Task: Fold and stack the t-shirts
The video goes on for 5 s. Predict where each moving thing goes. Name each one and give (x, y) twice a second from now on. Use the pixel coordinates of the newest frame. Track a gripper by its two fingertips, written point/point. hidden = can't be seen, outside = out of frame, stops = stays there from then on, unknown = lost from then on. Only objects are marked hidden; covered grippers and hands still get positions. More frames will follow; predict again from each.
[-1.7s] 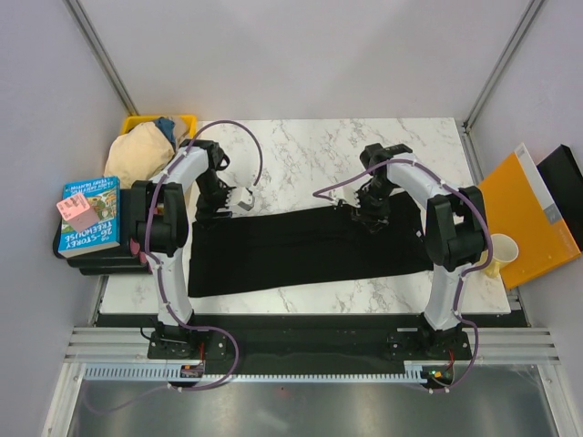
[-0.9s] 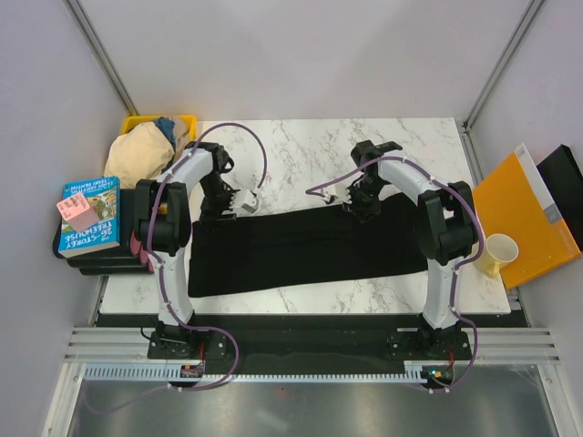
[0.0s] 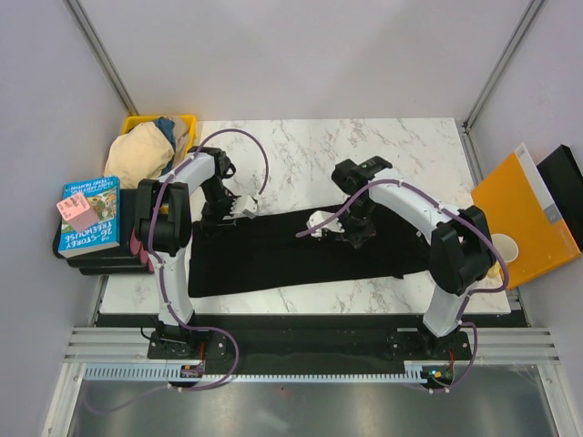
robot's left gripper: (218, 225)/(214, 240) (218, 225)/(213, 240) (219, 220)/(215, 235) (220, 217)/(217, 229) (217, 218)/(215, 227) (206, 222)/(204, 229) (196, 226)/(195, 231) stops
robot's right gripper: (355, 247)/(355, 247) (358, 263)/(347, 244) (381, 209)/(381, 209) (388, 196)/(388, 196) (394, 198)/(394, 198) (403, 200)/(403, 200) (404, 192)/(404, 191) (403, 194)/(405, 189) (407, 204)/(410, 200) (403, 205)/(404, 204) (407, 205)/(407, 205)

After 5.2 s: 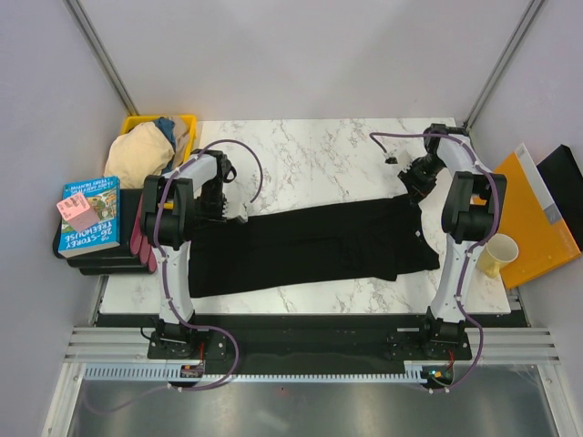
robot's left gripper: (195, 226)/(194, 231) (195, 226)/(194, 231) (197, 223)/(195, 230) (216, 216)/(214, 228) (213, 228)/(211, 238) (209, 220)/(207, 232) (209, 231)/(207, 243) (209, 242)/(207, 252) (208, 250)/(208, 250) (203, 259)/(202, 260) (198, 254)/(195, 261)
robot's right gripper: (412, 205)/(412, 205) (416, 215)/(419, 211) (417, 196)/(422, 188) (392, 187)/(393, 184) (392, 195)/(393, 192) (392, 195)/(393, 192) (390, 197)/(392, 194) (388, 197)/(389, 194) (388, 197)/(389, 195) (389, 199)/(389, 197) (389, 201)/(389, 201)

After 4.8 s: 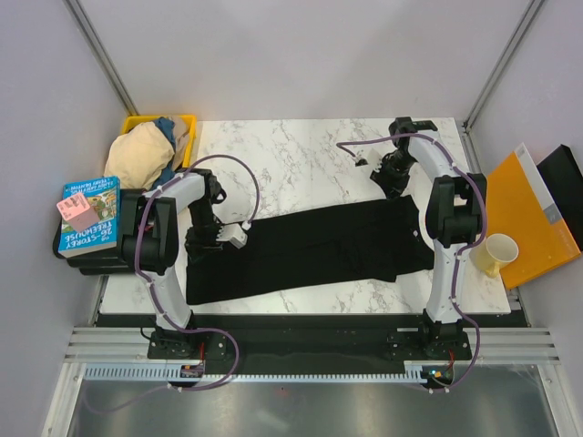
black t-shirt: (312, 249) (312, 249) (312, 249) (312, 247) (313, 229) (314, 221) (315, 220) (313, 220) (315, 201) stops
robot's left gripper: (198, 256)/(195, 264) (206, 230)/(206, 230) (206, 244)/(206, 244) (212, 210)/(212, 212) (218, 200)/(218, 203) (224, 205)/(224, 207) (229, 203)/(229, 205) (228, 203)/(228, 204) (225, 207)/(225, 207) (222, 195)/(222, 195) (198, 183)/(198, 183)
robot's right gripper: (388, 201)/(389, 198) (391, 202)/(391, 202) (394, 208)/(394, 208) (394, 212)/(394, 212) (385, 171)/(385, 171) (363, 124)/(363, 124) (376, 156)/(376, 156) (372, 178)/(372, 178) (364, 149)/(364, 149) (365, 134)/(365, 134) (291, 196)/(291, 196)

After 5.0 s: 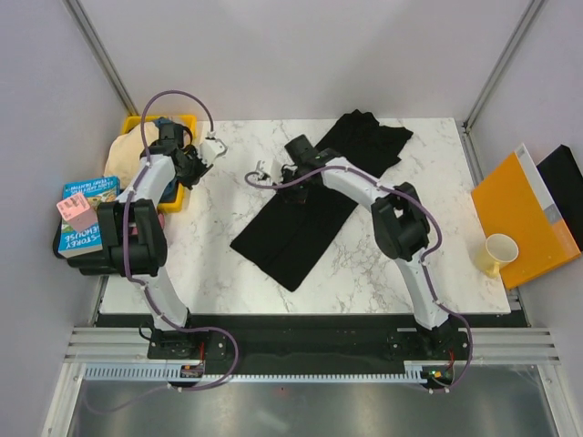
black t-shirt: (317, 198) (320, 200) (340, 213) (346, 216) (346, 216) (346, 216) (339, 214) (331, 211) (329, 207) stops
robot's left gripper: (198, 182)/(198, 182) (199, 179)/(199, 179) (200, 171)/(200, 171) (208, 165)/(208, 165) (221, 163)/(221, 163) (219, 164)/(219, 164) (218, 163)/(218, 163) (217, 163)/(217, 163) (219, 169)/(219, 169) (224, 169)/(224, 169) (238, 160)/(246, 188)
robot's right gripper: (288, 201)/(288, 201) (288, 223)/(288, 223) (318, 245)/(318, 245) (322, 211)/(322, 211) (355, 161)/(355, 161) (352, 153)/(352, 153) (348, 152)/(348, 152) (318, 150)/(318, 150) (324, 143)/(324, 143) (340, 133)/(340, 133) (343, 129)/(364, 103)

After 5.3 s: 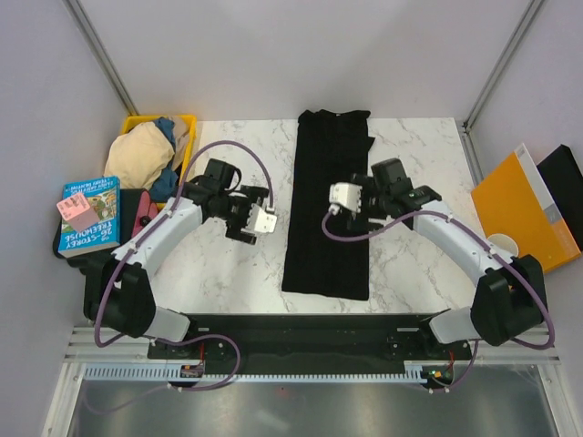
black t-shirt: (329, 206) (329, 206) (329, 206) (329, 206) (329, 206) (329, 206) (329, 206) (329, 205) (330, 205) (331, 195) (331, 185)
robot's left gripper: (261, 202)/(254, 233) (268, 254)/(252, 281) (276, 277)/(257, 302) (296, 261)/(280, 283) (295, 262)/(279, 283) (293, 269)/(276, 289) (289, 281)/(282, 289) (284, 286)/(284, 287) (285, 284)/(285, 284) (297, 254)/(297, 254) (297, 227)/(297, 227)
robot's right gripper: (363, 220)/(366, 190) (384, 274)/(367, 251) (373, 288)/(356, 269) (378, 307)/(359, 286) (372, 307)/(355, 287) (364, 298)/(349, 280) (362, 296)/(347, 278) (361, 293)/(358, 289) (363, 289)/(363, 289) (355, 264)/(355, 264) (353, 231)/(353, 231)

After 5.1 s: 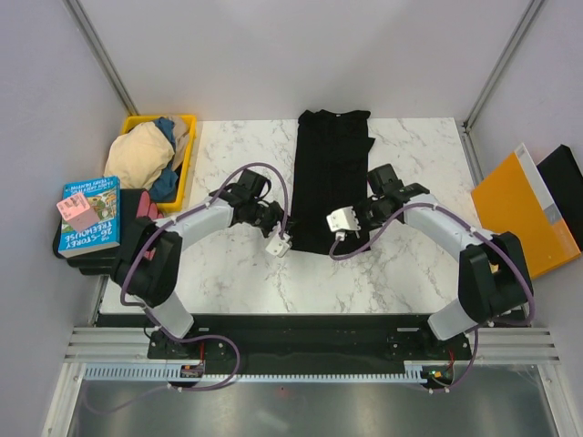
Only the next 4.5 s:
black t-shirt: (331, 184) (332, 177) (332, 173) (332, 171) stops
robot's left gripper: (295, 223)/(295, 223) (300, 192)/(300, 192) (303, 182)/(303, 182) (304, 174)/(304, 174) (304, 175)/(304, 175) (300, 174)/(300, 174) (299, 171)/(299, 171) (298, 169)/(297, 172) (297, 164)/(294, 171) (291, 151)/(288, 159)
robot's right gripper: (352, 224)/(352, 224) (351, 197)/(351, 197) (349, 178)/(349, 178) (355, 178)/(355, 178) (356, 175)/(356, 175) (357, 172)/(357, 172) (358, 173)/(358, 173) (359, 177)/(359, 171) (360, 179)/(361, 165) (364, 170)/(367, 150)

